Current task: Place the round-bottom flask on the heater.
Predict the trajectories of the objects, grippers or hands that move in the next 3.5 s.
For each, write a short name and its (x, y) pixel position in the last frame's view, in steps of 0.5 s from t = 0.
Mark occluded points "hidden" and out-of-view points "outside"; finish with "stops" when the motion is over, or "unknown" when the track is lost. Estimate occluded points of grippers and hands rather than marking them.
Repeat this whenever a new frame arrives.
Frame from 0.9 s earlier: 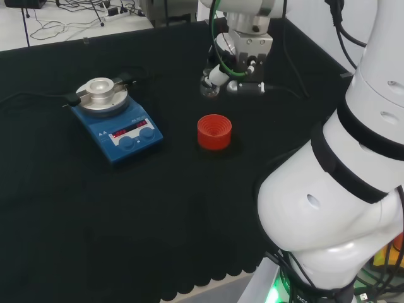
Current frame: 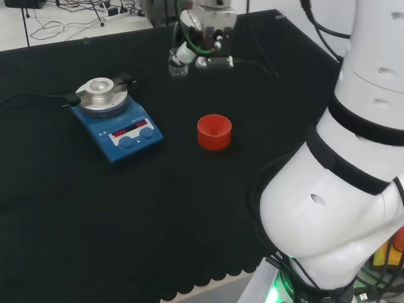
clear glass round-bottom flask: (179, 63) (150, 57) (128, 58) (113, 62) (106, 69) (101, 76) (100, 78) (100, 79)
robot's hand: (178, 58) (149, 51) (127, 53) (111, 56) (103, 61) (100, 69) (99, 71) (98, 72)

